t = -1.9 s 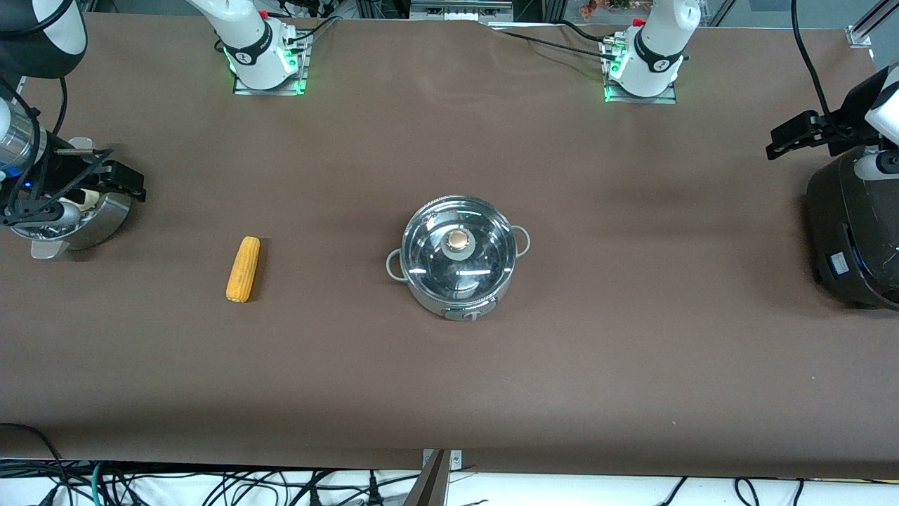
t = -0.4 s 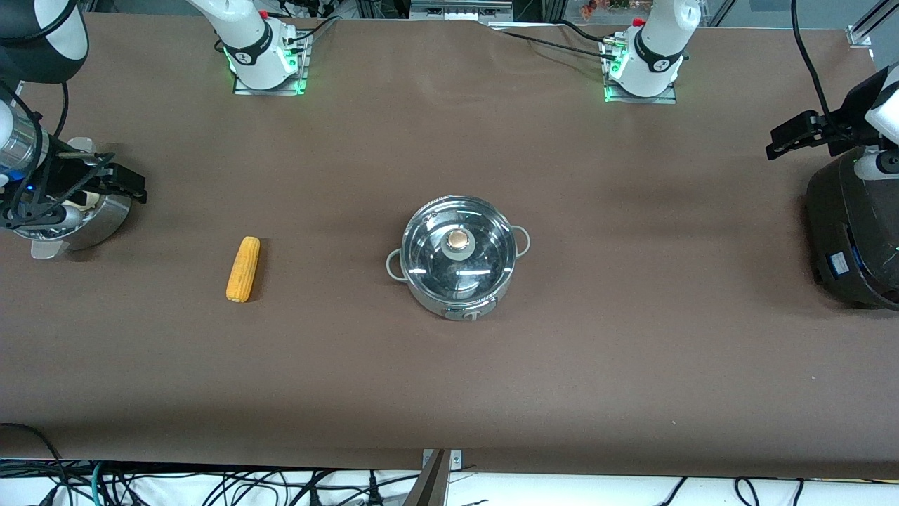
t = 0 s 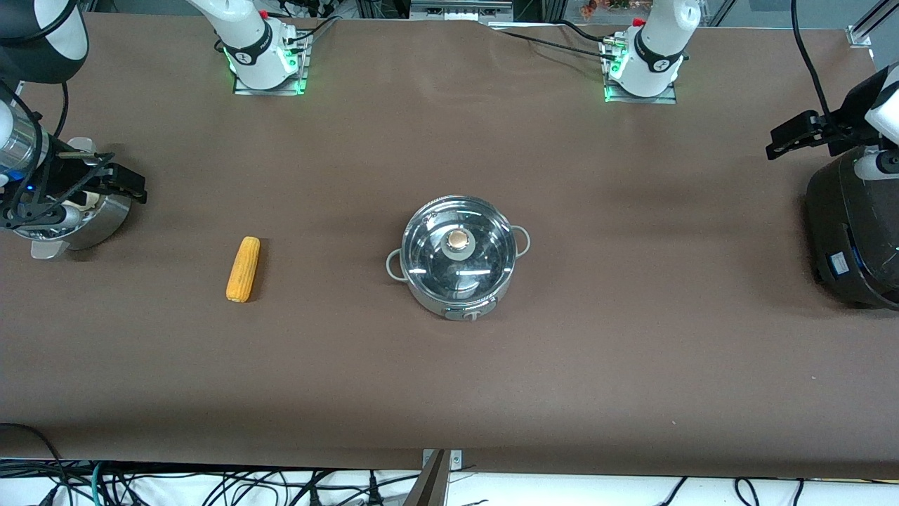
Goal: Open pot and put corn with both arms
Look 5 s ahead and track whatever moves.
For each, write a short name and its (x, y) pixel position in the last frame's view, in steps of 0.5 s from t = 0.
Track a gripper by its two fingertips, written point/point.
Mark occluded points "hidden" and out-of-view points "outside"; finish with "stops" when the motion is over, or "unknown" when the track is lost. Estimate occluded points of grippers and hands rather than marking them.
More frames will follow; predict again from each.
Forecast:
robot's left gripper: (770, 153)/(828, 149) (770, 153)/(828, 149) (770, 153)/(828, 149) (770, 153)/(828, 150) (767, 153)/(825, 150) (753, 162)/(809, 159) (658, 174)/(710, 172) (540, 202)/(587, 190) (461, 223)/(503, 212) (439, 239)/(480, 230) (440, 244)/(476, 235)
robot's right gripper: (87, 201)/(142, 199) (87, 201)/(142, 199) (94, 202)/(148, 200) (134, 241)/(182, 239) (182, 268)/(221, 268) (202, 268)/(239, 270) (225, 270)/(262, 273) (224, 275)/(260, 277) (226, 274)/(260, 276) (237, 273)/(254, 273) (235, 274)/(249, 274)

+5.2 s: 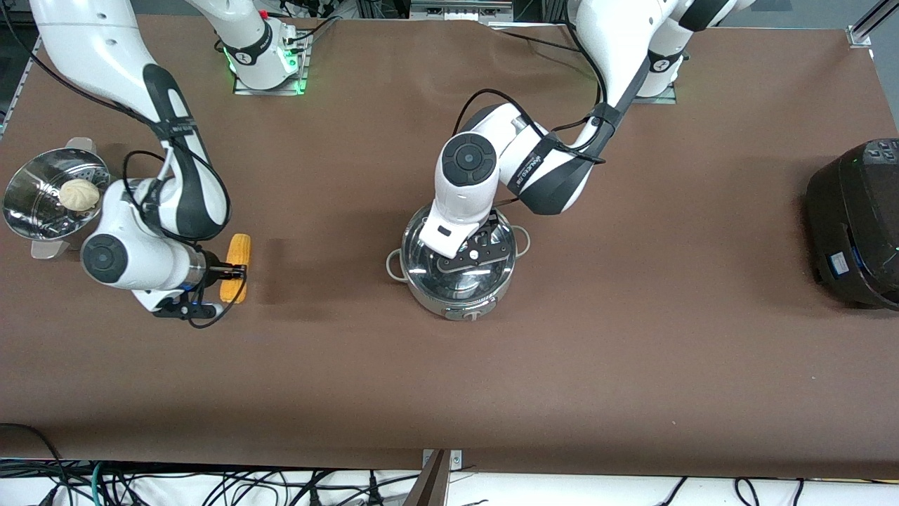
yellow corn cob: (236, 268) (201, 255) (168, 242) (218, 239) (363, 235) (430, 247) (454, 256) (463, 260) stops
glass pot lid with knob: (458, 249) (461, 249) (503, 250) (630, 255) (678, 272) (669, 283) (660, 287) stops
robot's left gripper: (443, 244)/(473, 237) (448, 245)/(469, 240) (487, 238)/(511, 233) (629, 244)/(655, 244) (685, 258)/(709, 264) (666, 278)/(686, 286) (658, 277)/(678, 286) (660, 261)/(698, 275) (706, 215)/(755, 231) (784, 119)/(846, 135) (792, 129)/(853, 141)
robot's right gripper: (230, 273)/(243, 274) (195, 262)/(209, 262) (162, 248)/(178, 248) (206, 245)/(222, 244) (352, 237)/(368, 236) (437, 244)/(452, 243) (444, 259)/(458, 258) (459, 252)/(474, 250) (447, 253)/(483, 249) (422, 260)/(465, 255) (260, 249)/(311, 248)

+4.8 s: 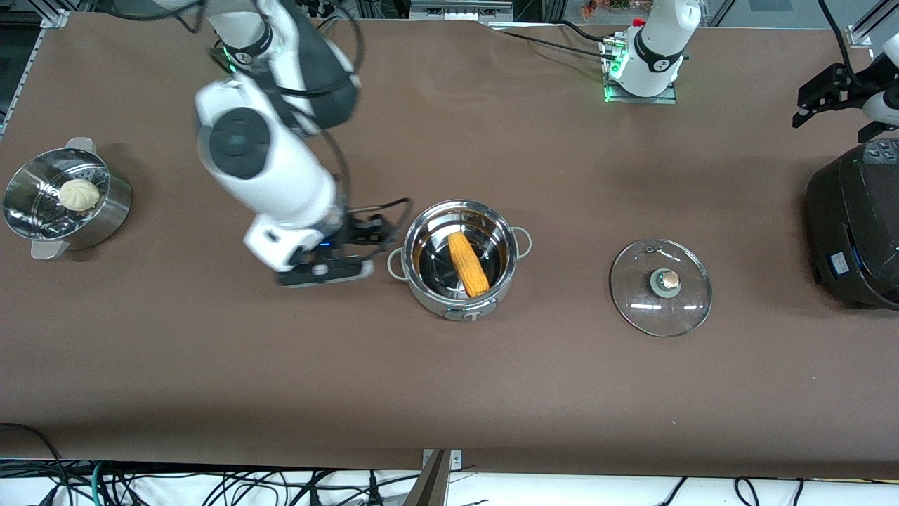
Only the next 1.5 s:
robot's right gripper: (333, 254)/(382, 247) (172, 246)/(226, 248) (39, 244)/(87, 251) (78, 196)/(129, 194)

